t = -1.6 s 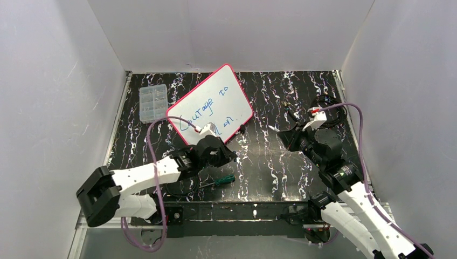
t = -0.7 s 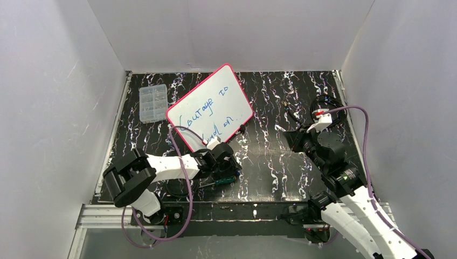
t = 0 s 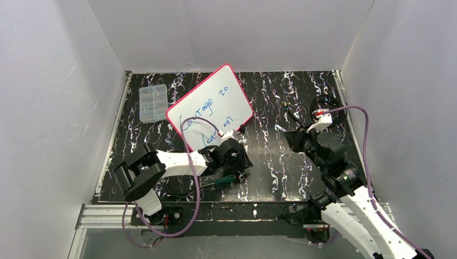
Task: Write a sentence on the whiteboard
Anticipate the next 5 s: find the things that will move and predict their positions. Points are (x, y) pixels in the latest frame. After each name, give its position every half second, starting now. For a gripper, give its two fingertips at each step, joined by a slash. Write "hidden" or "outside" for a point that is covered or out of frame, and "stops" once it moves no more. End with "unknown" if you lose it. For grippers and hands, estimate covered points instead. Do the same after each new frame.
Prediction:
robot's left gripper: (245, 166)/(252, 164) (238, 155)/(245, 158) (234, 161)/(239, 165) (233, 162)/(238, 166) (234, 151)/(242, 159) (238, 143)/(245, 151) (240, 139)/(247, 148) (239, 140)/(245, 150) (236, 143)/(243, 151) (238, 142)/(244, 150) (241, 145)/(242, 147)

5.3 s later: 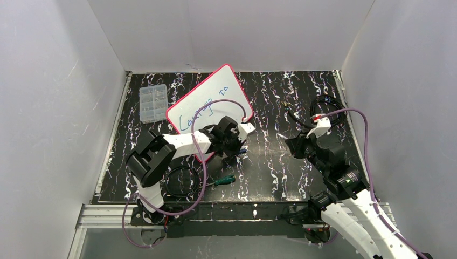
white marker pen: (288, 140) (270, 152) (254, 164) (252, 166) (251, 167) (252, 165) (255, 162) (267, 151) (274, 150) (277, 149) (278, 148)
blue marker cap: (242, 151) (237, 160) (232, 168) (232, 169) (233, 170) (233, 169) (233, 169) hidden hidden hidden hidden
robot's left gripper: (238, 152)/(239, 153) (231, 160)/(232, 161) (227, 169)/(228, 171) (228, 171)/(228, 172) (228, 171)/(229, 172) (228, 172)/(229, 173) (228, 172)/(229, 173) (225, 169)/(226, 170) (232, 164)/(234, 165) (231, 163)/(240, 165) (244, 164)/(253, 165)
robot's right gripper: (287, 140)/(288, 140) (263, 159)/(264, 159) (256, 163)/(256, 163) (255, 165)/(255, 165) (254, 166)/(254, 166) (254, 166)/(254, 166) (254, 165)/(254, 165) (272, 148)/(273, 148) (277, 148)/(277, 148) stops

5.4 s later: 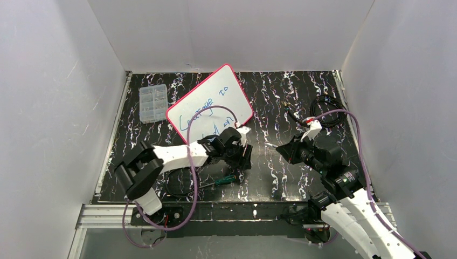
white marker pen: (278, 148) (280, 149) (281, 150) (282, 150) (279, 152) (266, 158) (256, 163) (252, 165) stops
robot's left gripper: (241, 163)/(251, 167) (239, 155)/(245, 164) (240, 155)/(245, 165) (241, 156)/(243, 161) (235, 163)/(236, 164) (238, 159)/(239, 161) (234, 166)/(235, 167) (235, 169)/(235, 170) stops
robot's right gripper: (278, 147)/(278, 147) (279, 147)/(280, 147) (281, 149)/(282, 149) (281, 149)/(282, 148) (282, 150)/(283, 150) (264, 159)/(264, 158) (255, 162)/(256, 162) (255, 163)/(255, 163) stops

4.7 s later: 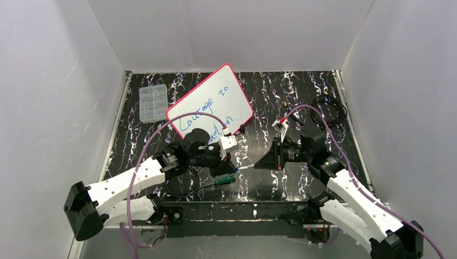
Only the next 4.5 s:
white marker pen: (251, 166) (252, 166) (254, 166) (255, 167) (257, 161) (262, 156) (266, 155) stops
blue marker cap: (235, 170) (238, 170) (241, 170) (242, 170) (245, 163) (252, 151) (257, 147) stops
robot's left gripper: (235, 169)/(236, 171) (237, 170)/(237, 172) (242, 170)/(242, 171) (244, 170)/(244, 171) (242, 160)/(246, 171) (213, 134)/(229, 146) (180, 106)/(201, 109) (143, 113)/(167, 108) (137, 119)/(161, 113) (133, 120)/(157, 113)
robot's right gripper: (254, 165)/(254, 164) (253, 166)/(253, 166) (252, 166)/(252, 166) (253, 166)/(253, 166) (254, 161)/(254, 161) (260, 149)/(261, 149) (268, 132)/(286, 134) (292, 112)/(314, 113) (299, 111)/(322, 113) (301, 111)/(323, 114)

